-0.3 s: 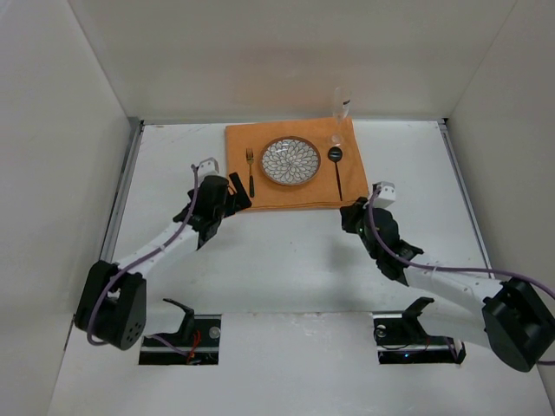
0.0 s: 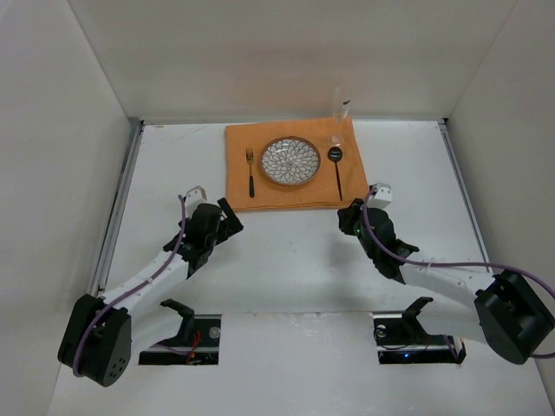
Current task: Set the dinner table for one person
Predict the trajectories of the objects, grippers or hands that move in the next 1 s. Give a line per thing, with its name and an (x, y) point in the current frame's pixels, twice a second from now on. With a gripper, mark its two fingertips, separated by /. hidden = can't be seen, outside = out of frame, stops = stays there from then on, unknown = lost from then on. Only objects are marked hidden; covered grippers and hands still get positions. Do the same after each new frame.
robot's right gripper: (339, 210)/(342, 211) (344, 202)/(356, 205) (349, 200)/(362, 205)

